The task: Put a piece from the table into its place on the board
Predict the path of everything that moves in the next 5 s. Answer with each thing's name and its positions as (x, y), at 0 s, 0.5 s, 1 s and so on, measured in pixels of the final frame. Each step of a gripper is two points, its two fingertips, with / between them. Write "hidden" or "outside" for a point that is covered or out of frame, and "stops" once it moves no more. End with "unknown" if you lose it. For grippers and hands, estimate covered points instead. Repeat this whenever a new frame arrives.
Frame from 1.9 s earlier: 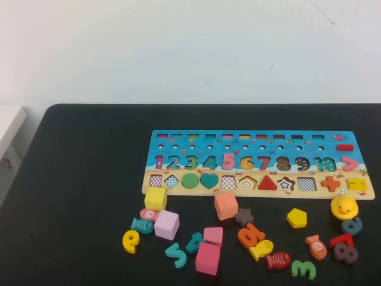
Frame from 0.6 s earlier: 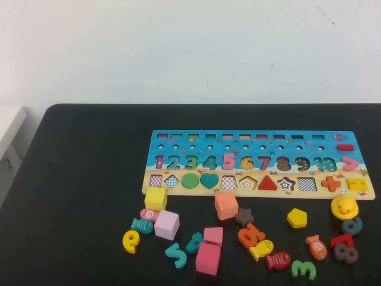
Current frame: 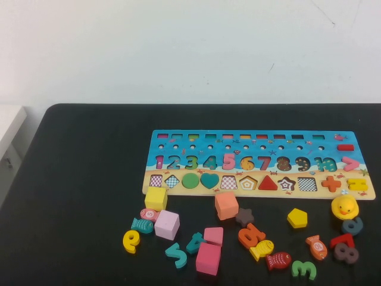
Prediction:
yellow pentagon piece: (297, 218) (297, 218) (297, 218) (297, 218) (297, 218) (297, 218) (297, 218) (294, 210) (276, 187) (250, 167) (249, 183)
robot's right gripper: outside outside outside outside (309, 212)/(328, 206) (291, 211)/(315, 203) (286, 220)/(309, 213) (286, 218)/(304, 212) (266, 168)/(284, 163) (239, 170)/(256, 166) (241, 185)/(257, 180)

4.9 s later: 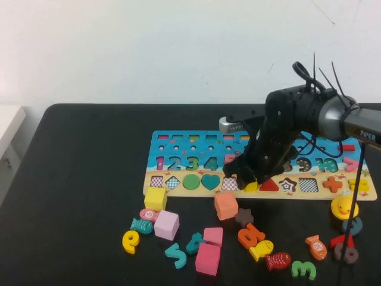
robot's right gripper: (241, 185)/(257, 180) (241, 184)/(258, 180) (243, 183)/(260, 179) (242, 183)/(264, 178) (235, 166)/(247, 163) (241, 184)/(242, 184) (244, 161)/(245, 161) (305, 86)/(306, 85) outside outside outside

